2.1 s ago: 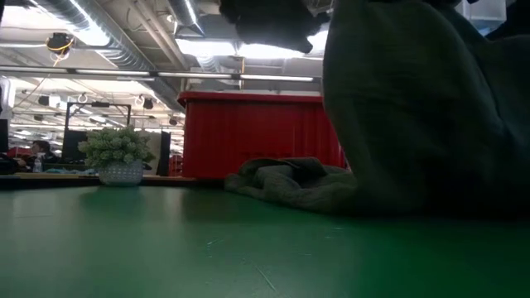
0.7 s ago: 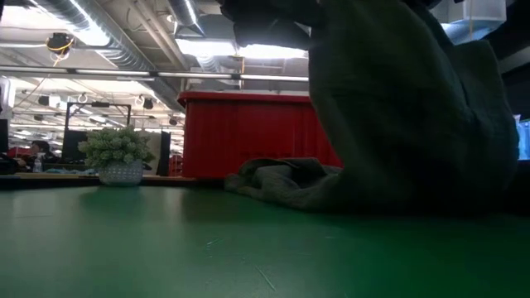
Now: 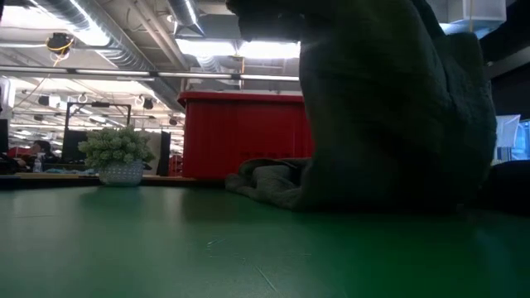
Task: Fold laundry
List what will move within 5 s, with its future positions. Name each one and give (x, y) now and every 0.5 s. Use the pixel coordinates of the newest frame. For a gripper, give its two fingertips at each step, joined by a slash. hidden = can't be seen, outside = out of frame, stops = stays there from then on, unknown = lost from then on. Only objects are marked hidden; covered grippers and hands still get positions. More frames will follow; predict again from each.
dark green button-up shirt: (383, 114) (373, 112) (364, 112) (360, 111) (349, 109) (332, 106) (313, 103) (298, 99) (278, 98) (259, 104) (244, 116)

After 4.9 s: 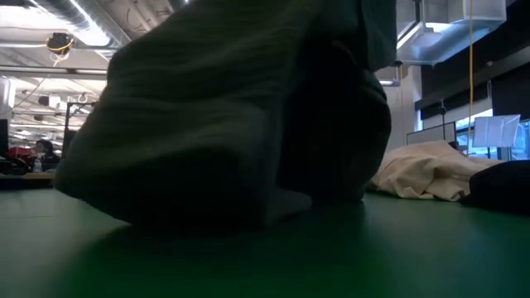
dark green button-up shirt: (244, 116) (243, 117) (241, 117) (244, 117) (255, 116) (265, 114) (269, 90) (255, 87) (263, 83) (245, 108) (228, 145)
left gripper: outside outside outside (65, 118)/(105, 134) (99, 148)/(124, 154) (132, 178)/(142, 174) outside outside outside outside outside

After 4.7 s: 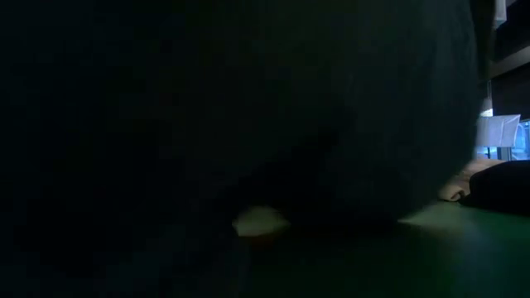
dark green button-up shirt: (232, 124) (225, 159) (224, 188) (224, 204) (226, 211) (228, 215) (228, 215) (228, 215) (226, 215) (212, 205) (195, 194)
left gripper: outside outside (108, 93)/(113, 91) (120, 103)/(126, 101) (140, 101)/(146, 99) (152, 71)/(159, 69) (86, 71)/(122, 81) (17, 132)/(39, 135) (0, 190)/(1, 180) (0, 204)/(0, 197) (0, 200)/(0, 197)
right gripper: outside outside (311, 66)/(317, 70) (310, 87)/(316, 90) (307, 96)/(312, 98) (305, 53)/(312, 54) (354, 48)/(362, 51) (416, 120)/(462, 128) (430, 178)/(481, 192) (382, 164)/(404, 172) (317, 150)/(327, 154)

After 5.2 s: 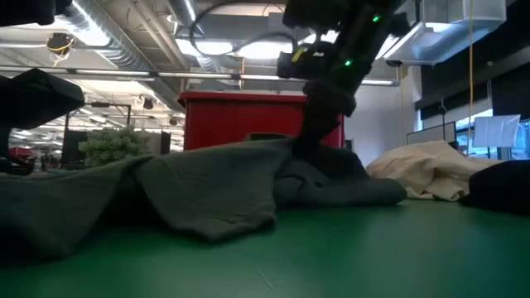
dark green button-up shirt: (190, 190) (190, 192) (190, 193) (190, 193) (190, 193) (190, 193) (207, 184) (260, 197) (296, 210) (268, 221) (265, 223)
left gripper: (0, 199)/(0, 196) (6, 201)/(13, 198) (17, 203)/(29, 200) (17, 203)/(29, 200) (17, 203)/(29, 200) (17, 203)/(29, 200) (17, 203)/(29, 200) outside outside outside (24, 156)/(51, 154)
right gripper: (294, 154)/(301, 157) (317, 149)/(331, 157) (340, 136)/(361, 151) (325, 174)/(346, 187) (311, 174)/(327, 189) (316, 179)/(323, 183) (321, 91)/(328, 95) outside outside outside outside

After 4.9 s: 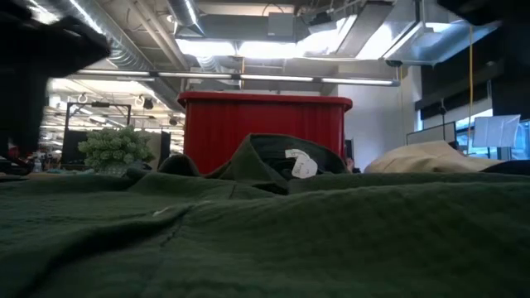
left gripper: (0, 161)/(29, 159) (122, 135)/(139, 133) (243, 108)/(249, 107) (243, 130)/(249, 128) (242, 151)/(248, 149) (234, 154)/(240, 152) (216, 131)/(221, 128) (197, 107)/(203, 104) (179, 91)/(187, 89) (194, 93)/(202, 91) (188, 90)/(194, 87)
right gripper: outside outside (372, 137)/(383, 142) (362, 129)/(373, 134) (352, 120)/(362, 126) (347, 116)/(357, 122) (350, 117)/(360, 124) (353, 119)/(363, 126) (351, 113)/(360, 119) (347, 106)/(356, 112) (361, 112)/(370, 117)

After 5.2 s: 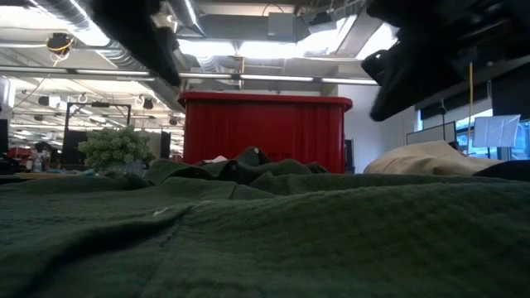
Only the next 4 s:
left gripper: (174, 86)/(181, 84) (77, 158)/(80, 152) (0, 215)/(0, 207) outside (52, 99)/(85, 102) (95, 130)/(121, 131) (138, 161)/(158, 160) (174, 166)/(187, 165) (204, 154)/(212, 152)
right gripper: (370, 117)/(378, 121) (409, 167)/(424, 171) (458, 205)/(474, 209) (505, 183)/(506, 186) (398, 124)/(406, 121) (372, 135)/(380, 135) (347, 146)/(353, 148) (336, 150)/(342, 154) (335, 150)/(341, 154)

